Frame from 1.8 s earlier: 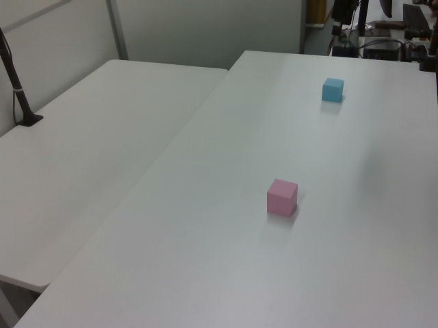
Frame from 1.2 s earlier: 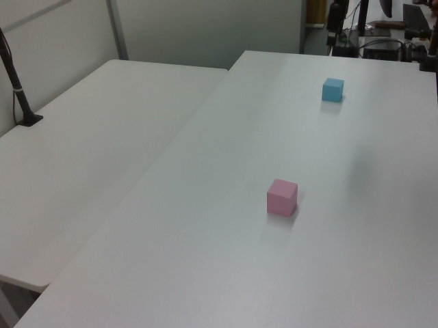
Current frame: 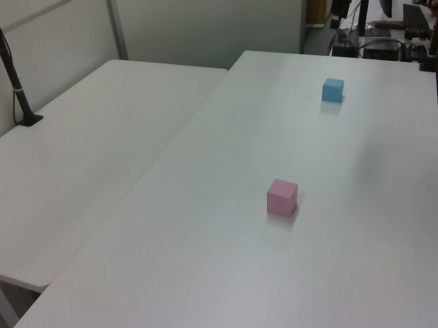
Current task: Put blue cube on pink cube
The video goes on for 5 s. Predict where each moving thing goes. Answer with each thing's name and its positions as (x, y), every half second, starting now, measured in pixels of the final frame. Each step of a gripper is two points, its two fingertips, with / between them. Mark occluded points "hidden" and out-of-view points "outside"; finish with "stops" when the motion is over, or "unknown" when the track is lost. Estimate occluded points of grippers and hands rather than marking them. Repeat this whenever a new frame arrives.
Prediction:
gripper: (343, 18)/(335, 29) (343, 19)/(335, 30) (346, 22)/(339, 33) (360, 21)/(354, 32) (362, 58)/(354, 69) (344, 80)/(337, 91) (337, 82)/(329, 92) (330, 86)/(325, 92) (331, 84)/(324, 92) (333, 78)/(323, 89) (337, 77)/(328, 88)

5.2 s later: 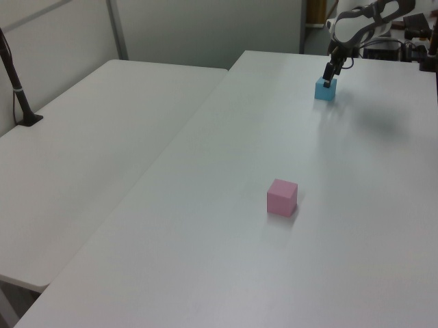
blue cube: (326, 89) (326, 86) (329, 69) (334, 49) (315, 60) (303, 80) (289, 109) (281, 138) (279, 161) (281, 176) (285, 179)
gripper: (337, 75)/(327, 87) (335, 82)/(328, 90) (337, 66)/(330, 74) (344, 43)/(338, 50) (324, 54)/(317, 62) (312, 75)/(305, 83) (300, 102)/(291, 112) (292, 131)/(282, 142) (289, 157)/(279, 170) (292, 165)/(282, 181) (293, 157)/(279, 180)

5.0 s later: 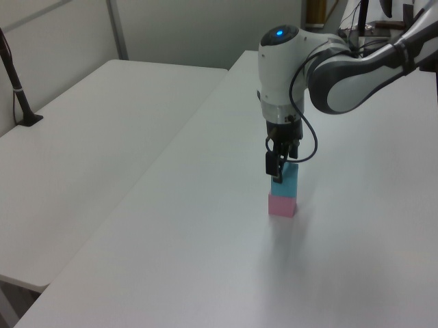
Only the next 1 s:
blue cube: (285, 180) (287, 167) (310, 183)
gripper: (294, 159)/(279, 181) (321, 70)/(305, 87) (347, 25)/(335, 38)

